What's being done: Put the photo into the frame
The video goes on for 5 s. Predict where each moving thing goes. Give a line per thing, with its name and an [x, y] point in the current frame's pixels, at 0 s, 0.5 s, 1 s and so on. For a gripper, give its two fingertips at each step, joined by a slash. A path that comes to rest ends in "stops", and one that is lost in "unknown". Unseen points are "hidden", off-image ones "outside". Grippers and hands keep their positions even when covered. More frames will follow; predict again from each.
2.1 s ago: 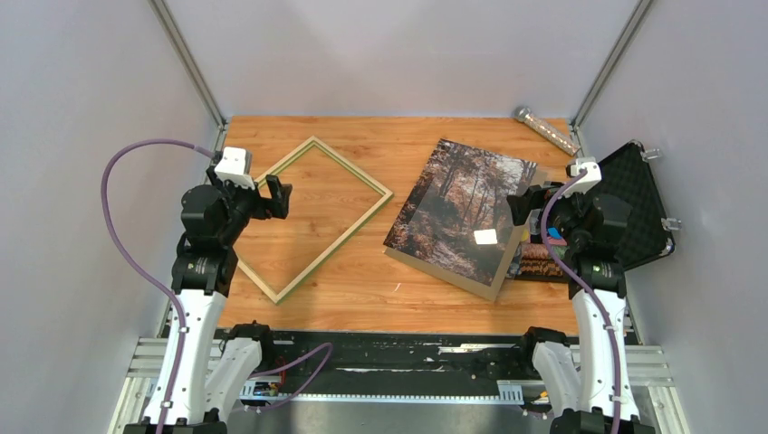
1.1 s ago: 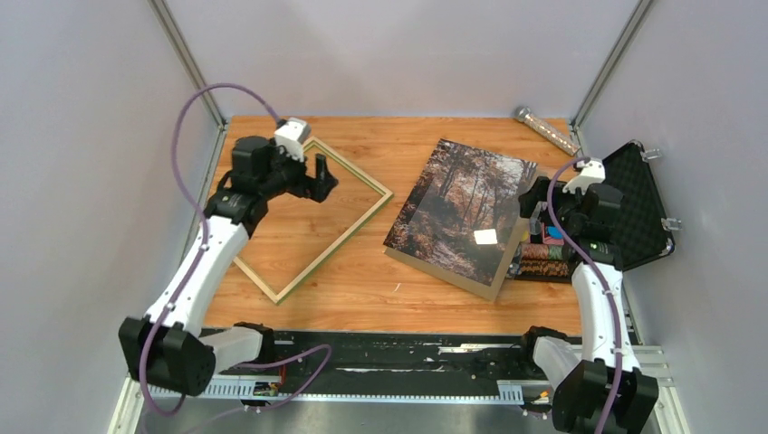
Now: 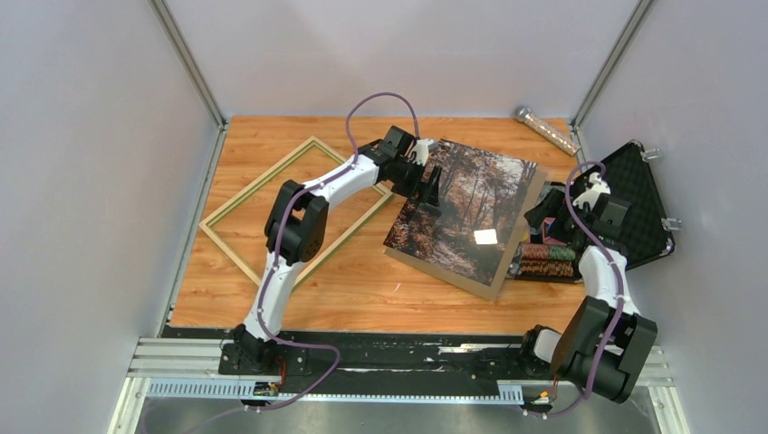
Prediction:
clear plastic sheet: [466, 209] [466, 209] [469, 209] [473, 210] [475, 210] [480, 210] [483, 209] [486, 206] [488, 182] [475, 160] [460, 165]
robot's left gripper: [418, 199]/[439, 206] [419, 201]/[441, 208] [422, 201]/[444, 209] [426, 203]/[447, 211] [428, 204]/[449, 212] [434, 206]/[453, 214] [435, 206]/[454, 214] [432, 206]/[453, 215] [429, 146]/[456, 158] [420, 131]/[451, 138] [388, 139]/[421, 148]
robot's right gripper: [526, 213]/[553, 226] [520, 217]/[545, 230] [517, 218]/[541, 230] [515, 219]/[537, 230] [513, 222]/[531, 233] [521, 223]/[530, 230] [528, 225]/[528, 226] [532, 207]/[533, 207] [508, 179]/[508, 179] [482, 151]/[482, 151] [473, 157]/[474, 157]

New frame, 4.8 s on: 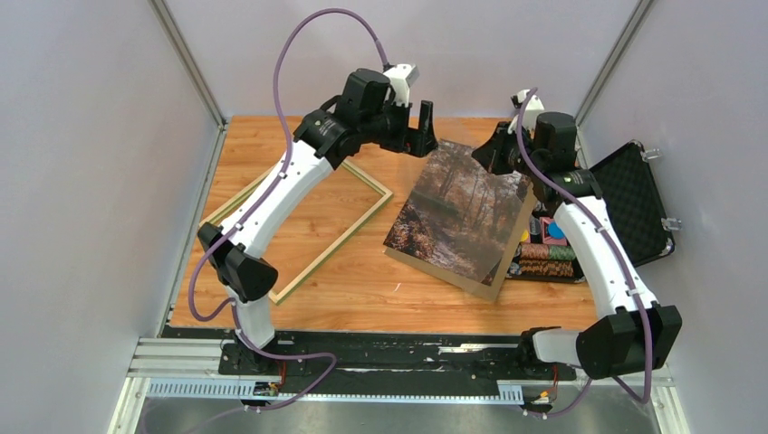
light wooden picture frame: [296, 215] [296, 215] [296, 215] [296, 215] [297, 215] [298, 215] [309, 217] [319, 220] stops
clear plastic sheet: [461, 163] [458, 169] [458, 177] [462, 184] [466, 185] [470, 187] [474, 187] [474, 187] [474, 187] [478, 182] [479, 176]
robot's left gripper: [405, 136]/[437, 144] [354, 144]/[386, 153] [304, 179]/[334, 192] [317, 226]/[340, 239] [330, 237]/[347, 247] [345, 236]/[351, 239] [365, 226]/[372, 226] [375, 215]/[381, 213] [375, 211]/[396, 204] [381, 196]/[403, 190] [403, 187]/[420, 183]
robot's right gripper: [473, 153]/[474, 153] [471, 160]/[472, 160] [471, 167]/[472, 167] [474, 173]/[474, 173] [478, 173]/[479, 173] [485, 172]/[486, 172] [491, 171]/[492, 171] [492, 170]/[492, 170] [492, 170]/[492, 170] [498, 156]/[499, 156] [494, 147]/[495, 147]

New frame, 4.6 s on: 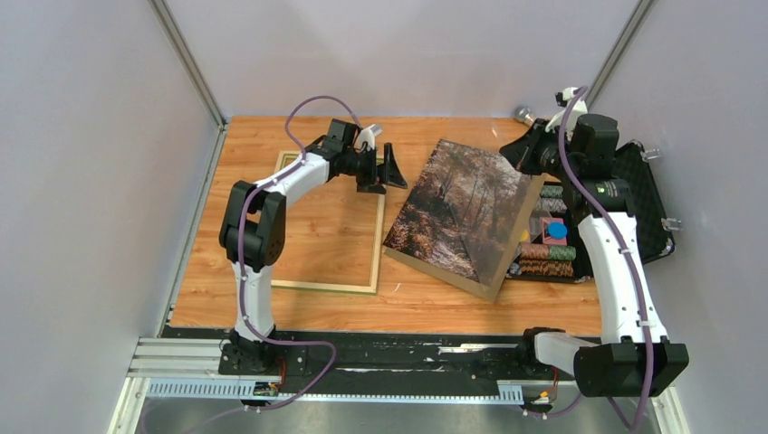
clear plastic sheet: [480, 180] [479, 174] [478, 169] [474, 160] [471, 155] [469, 155] [469, 161] [470, 171] [472, 182] [474, 188] [467, 191]
robot's left gripper: [387, 192]/[407, 186] [407, 179]/[424, 176] [395, 163]/[412, 164] [400, 183]/[411, 177] [422, 186]/[429, 181] [424, 184]/[429, 180] [430, 193]/[433, 188] [431, 193]/[432, 188] [426, 188]/[426, 185] [423, 187]/[424, 184] [423, 191]/[423, 191]
robot's right gripper: [500, 150]/[501, 150] [493, 142]/[494, 143] [494, 130]/[494, 130] [499, 110]/[500, 110] [504, 110]/[505, 110] [504, 116]/[505, 116] [507, 122]/[507, 122] [513, 136]/[514, 137] [521, 144]/[521, 145] [522, 149]/[523, 150] [518, 160]/[519, 161]

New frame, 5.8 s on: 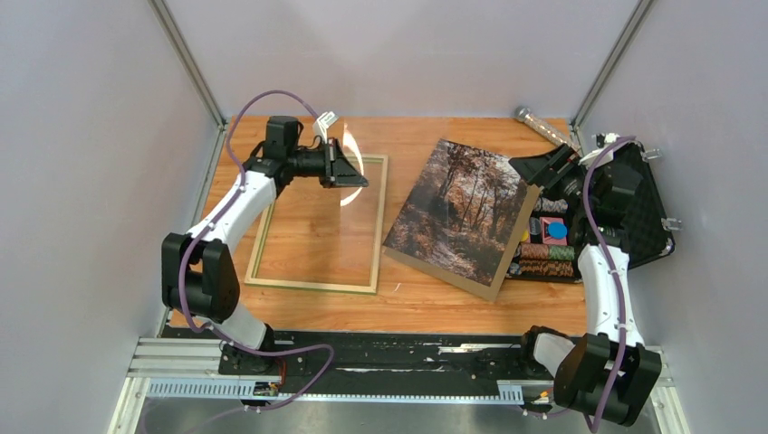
clear plastic sheet: [397, 186] [355, 194] [332, 201] [328, 203] [326, 203] [326, 203] [326, 205] [327, 208] [328, 207] stops
robot's left gripper: [368, 182]/[368, 182] [319, 193]/[319, 193] [294, 200]/[294, 200] [287, 192]/[287, 192] [287, 196]/[287, 196] [287, 197]/[287, 197] [287, 198]/[287, 198] [289, 204]/[289, 204] [292, 201]/[292, 201] [294, 194]/[294, 194] [293, 192]/[293, 192]
robot's right gripper: [511, 159]/[527, 170] [483, 166]/[501, 173] [451, 179]/[470, 183] [410, 181]/[430, 180] [385, 196]/[403, 193] [378, 205]/[395, 202] [378, 210]/[388, 208] [381, 209]/[386, 208] [381, 209]/[386, 208] [381, 209]/[386, 208] [382, 211]/[393, 207]

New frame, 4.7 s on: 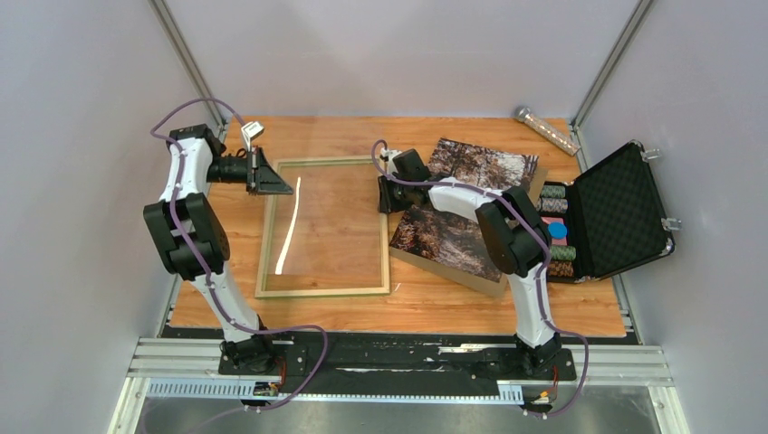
clear plastic sheet: [330, 201] [332, 203] [332, 203] [332, 204] [332, 207] [332, 210] [332, 213] [332, 217] stops
robot's left gripper: [293, 190]/[293, 190] [294, 191]/[294, 191] [294, 189]/[294, 189] [295, 193]/[295, 193] [296, 200]/[296, 200] [297, 202]/[297, 202] [297, 204]/[297, 204] [297, 208]/[297, 208] stops
robot's right gripper: [382, 209]/[387, 208] [382, 205]/[398, 201] [394, 200]/[410, 197] [399, 199]/[415, 196] [399, 198]/[415, 195] [399, 200]/[415, 196] [398, 200]/[414, 197] [391, 203]/[405, 200] [386, 210]/[398, 208] stops

